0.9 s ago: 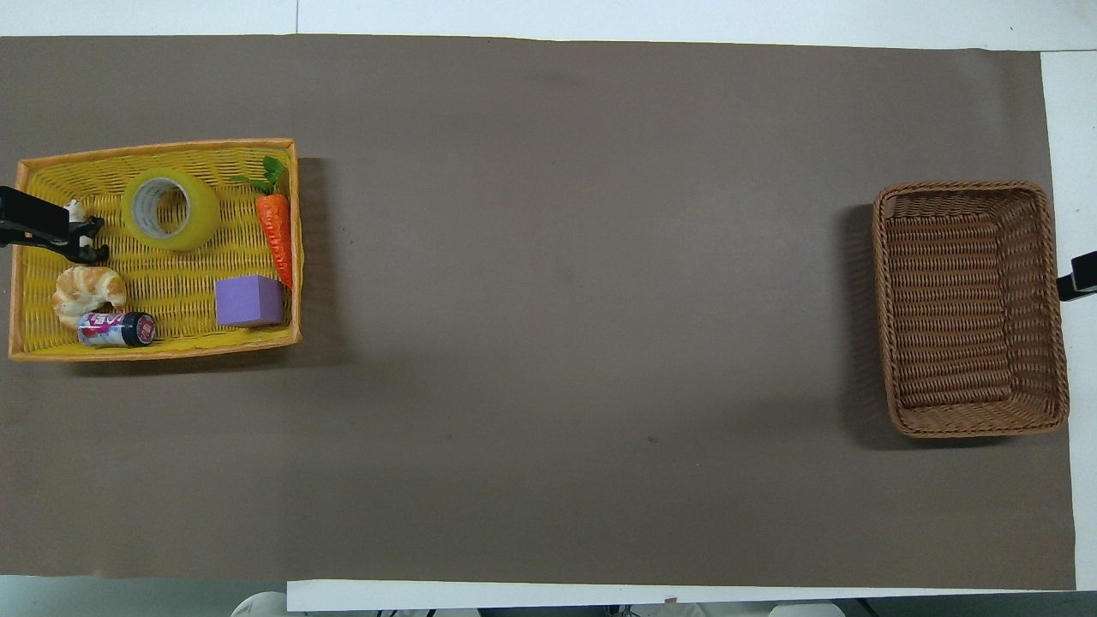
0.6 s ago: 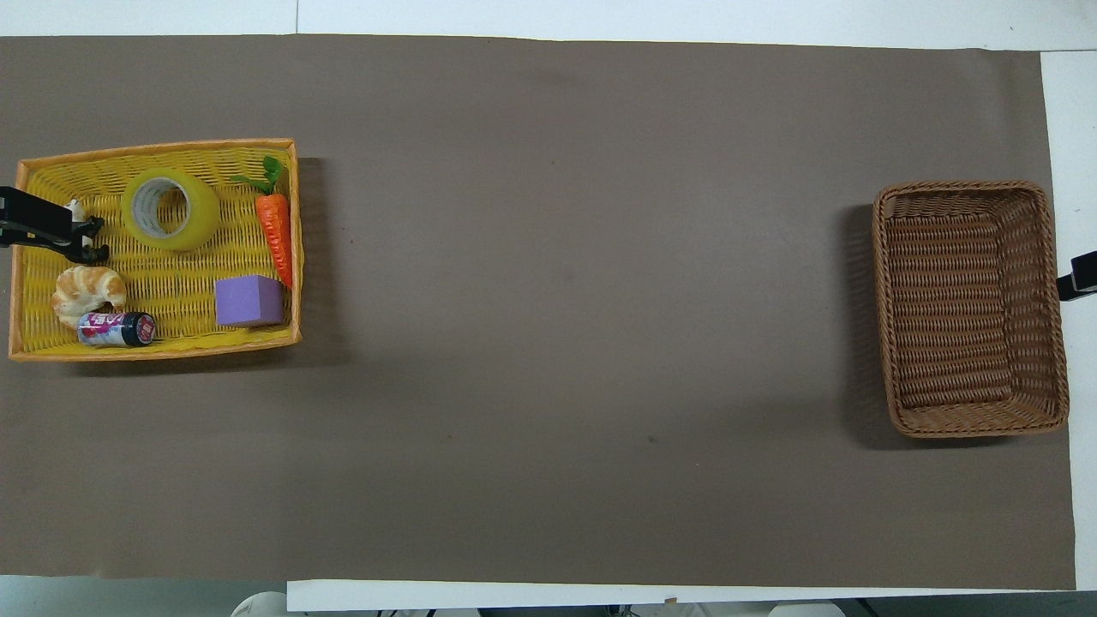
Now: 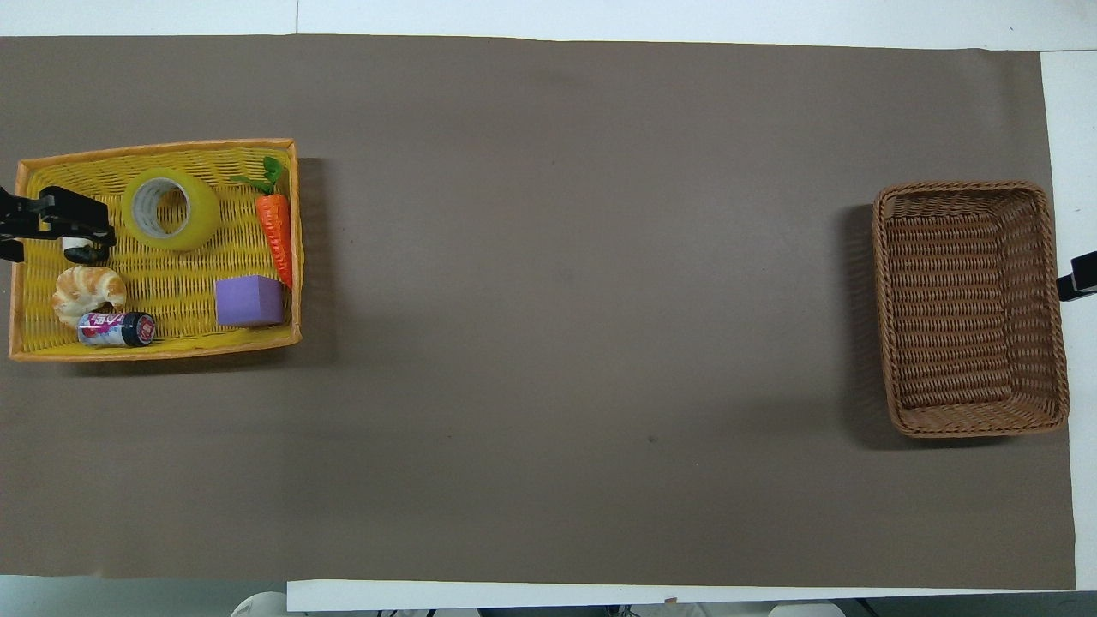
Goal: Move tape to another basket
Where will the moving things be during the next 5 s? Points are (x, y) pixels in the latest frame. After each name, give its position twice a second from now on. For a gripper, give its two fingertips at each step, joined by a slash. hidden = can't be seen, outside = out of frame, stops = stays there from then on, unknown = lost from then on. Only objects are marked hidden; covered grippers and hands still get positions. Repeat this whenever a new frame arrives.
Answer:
yellow tape roll: (171, 209) (171, 209) (171, 209) (174, 208) (178, 202) (233, 158) (419, 189) (487, 204) (494, 207) stops
robot's left gripper: (109, 232)/(26, 248) (126, 207)/(74, 221) (150, 202)/(101, 212) (168, 213)/(127, 217) (155, 211)/(141, 212) (191, 165)/(176, 168) (425, 212)/(410, 217) (466, 220)/(451, 225) (473, 222)/(458, 227) stops
robot's right gripper: outside/(1066, 290) outside/(1066, 290) outside/(1066, 290) outside/(1066, 290) outside/(1066, 290) outside/(1066, 290) outside/(1066, 290) outside/(1034, 283) (890, 219)/(849, 217) (724, 179)/(710, 153) (576, 196)/(553, 170)

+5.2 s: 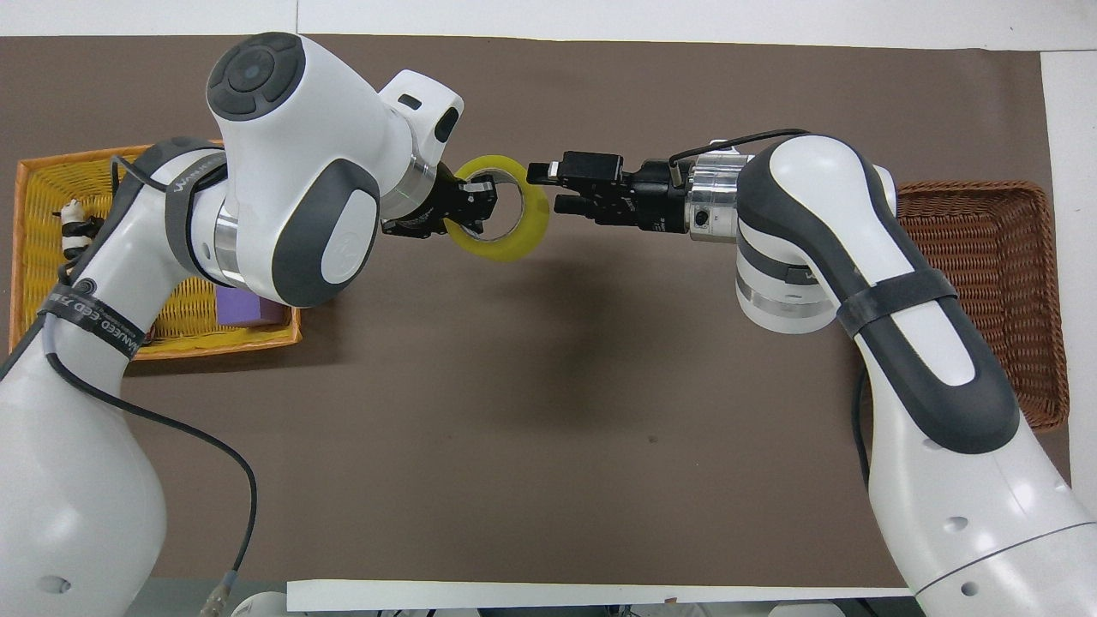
yellow tape roll: (497, 209) (497, 209) (497, 209) (499, 209) (502, 209) (521, 204) (812, 207) (988, 289) (968, 311) (945, 316) (950, 317)
robot's left gripper: (475, 224)/(460, 228) (475, 224)/(460, 228) (476, 225)/(461, 230) (479, 223)/(458, 230) (477, 198)/(409, 223) (274, 140)/(201, 170) (85, 150)/(11, 177) (93, 155)/(18, 181) (26, 193)/outside (53, 221)/outside (54, 236)/outside
robot's right gripper: (556, 202)/(532, 175) (543, 206)/(517, 182) (530, 201)/(514, 186) (532, 201)/(515, 186) (535, 202)/(519, 187) (556, 197)/(541, 182) (821, 196)/(818, 183) (1022, 282)/(1022, 278) (987, 295)/(984, 291) (967, 302)/(962, 299) (1069, 256)/(1025, 270)

